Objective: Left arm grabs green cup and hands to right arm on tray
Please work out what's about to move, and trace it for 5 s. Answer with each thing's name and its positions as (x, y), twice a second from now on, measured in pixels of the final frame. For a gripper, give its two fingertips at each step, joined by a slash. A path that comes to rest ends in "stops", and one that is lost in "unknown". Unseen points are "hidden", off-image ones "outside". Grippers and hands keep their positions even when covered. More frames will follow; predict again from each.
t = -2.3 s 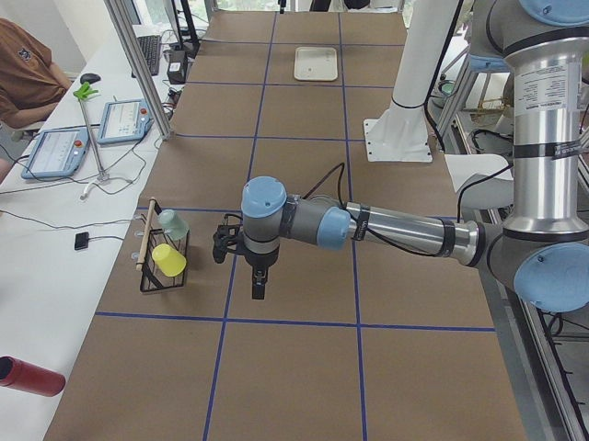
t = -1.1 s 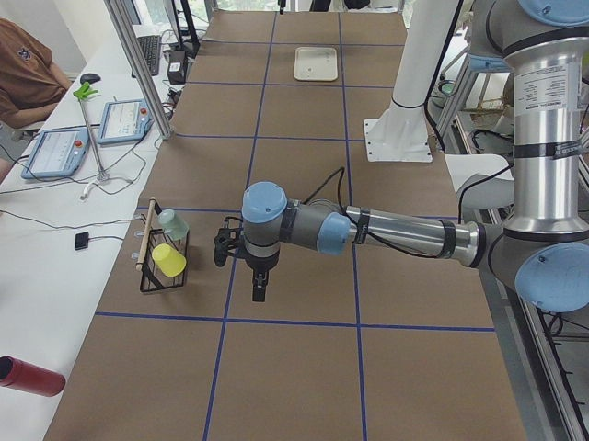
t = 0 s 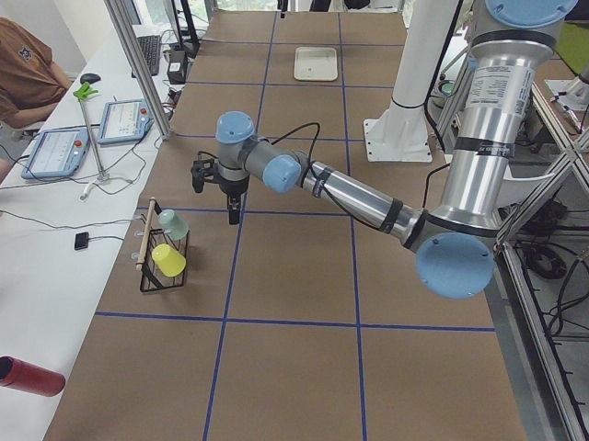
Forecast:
robot's left gripper: (233, 222)/(233, 197) (216, 209)/(219, 189) (201, 211)/(205, 191) (183, 222)/(188, 202) (172, 221)/(177, 201) (170, 225)/(176, 205) (169, 223)/(175, 203) (170, 224)/(176, 205) stops

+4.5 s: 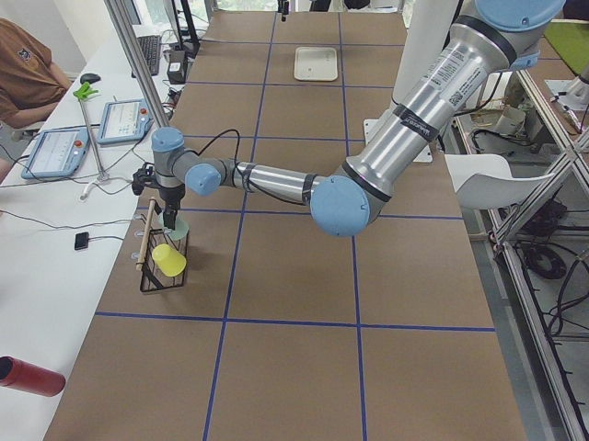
pale green cup: (173, 224) (172, 223) (171, 222) (170, 221) (170, 213) (172, 203) (196, 176) (221, 148) hidden hidden hidden
robot's left gripper: (173, 228)/(178, 210) (172, 227)/(177, 209) (171, 227)/(176, 210) (169, 224)/(173, 210) (166, 215)/(171, 200) (169, 207)/(174, 192) (179, 195)/(184, 180) (215, 159)/(217, 143) (248, 113)/(246, 96) (267, 89)/(264, 71) (281, 65)/(277, 47)
robot's right gripper: (285, 20)/(282, 12) (285, 20)/(282, 12) (286, 21)/(282, 12) (286, 21)/(282, 12) (286, 22)/(283, 14) (287, 23)/(283, 15) (286, 24)/(282, 16) (279, 29)/(275, 21) (274, 41)/(270, 35) (274, 42)/(272, 41) (280, 37)/(280, 43)

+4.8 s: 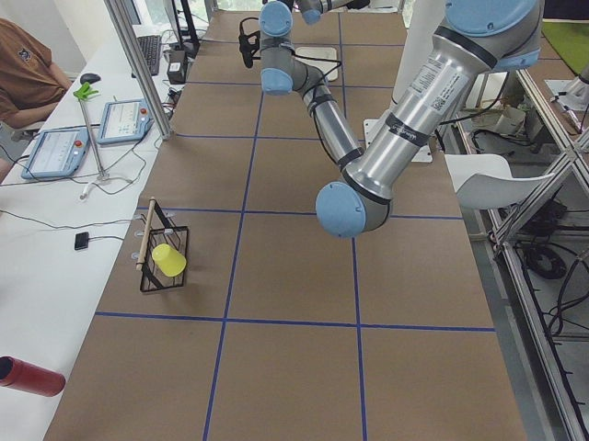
robot's left gripper: (277, 74)/(273, 56) (285, 55)/(281, 36) (287, 40)/(282, 21) (287, 36)/(281, 17) (293, 35)/(286, 17) (297, 31)/(289, 13) (298, 29)/(290, 11) (303, 30)/(294, 13) stops
robot's right gripper: (278, 39)/(277, 42) (282, 30)/(282, 41) (289, 22)/(291, 40) (298, 20)/(300, 42) (301, 16)/(304, 40) (300, 16)/(302, 40) (298, 15)/(301, 38) (298, 15)/(300, 37) (300, 16)/(302, 33) (303, 18)/(304, 28) (303, 23)/(303, 24)

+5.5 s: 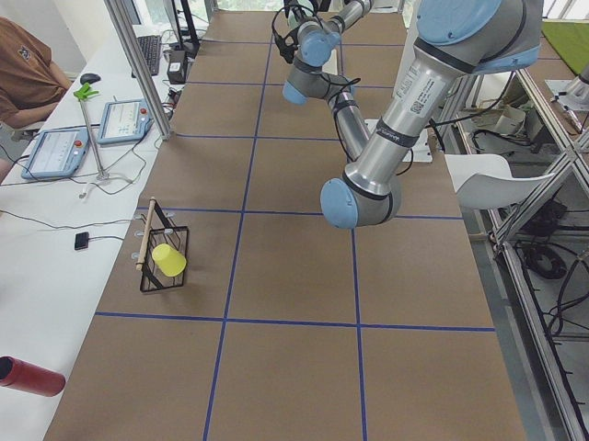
pale green cup: hidden hidden hidden hidden hidden (309, 32) (313, 40) (317, 49) (318, 53) stops
robot's left gripper: (309, 32)/(296, 7) (304, 35)/(293, 8) (292, 40)/(281, 14) (284, 52)/(273, 25) (279, 70)/(269, 45) (275, 86)/(267, 61) (274, 90)/(267, 66) (274, 91)/(267, 67) (274, 90)/(267, 66) (274, 90)/(267, 66) (269, 104)/(264, 81)
robot's right gripper: (303, 23)/(303, 24) (303, 28)/(303, 29) (295, 31)/(296, 31) (291, 23)/(292, 23) (302, 28)/(302, 28) (306, 33)/(306, 33) (312, 40)/(312, 40) (319, 46)/(319, 45) (319, 47)/(319, 46) (318, 47)/(319, 43) (312, 34)/(313, 29)

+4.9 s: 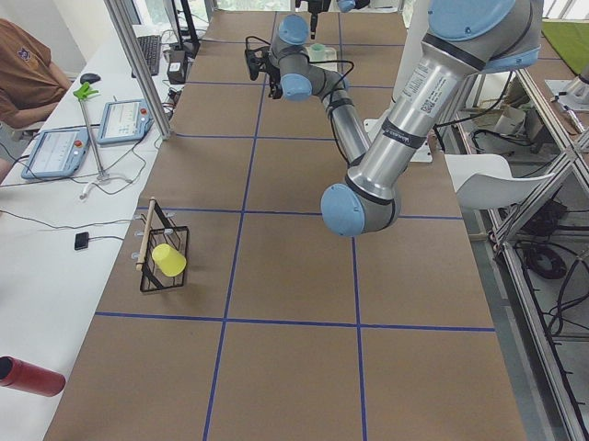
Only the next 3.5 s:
robot's left gripper: (269, 100)/(264, 76) (266, 148)/(267, 127) (270, 214)/(278, 191) (272, 268)/(283, 240) (277, 291)/(285, 261) stops
robot's right gripper: (313, 36)/(314, 31) (304, 24)/(304, 17) (294, 10)/(293, 3) stops

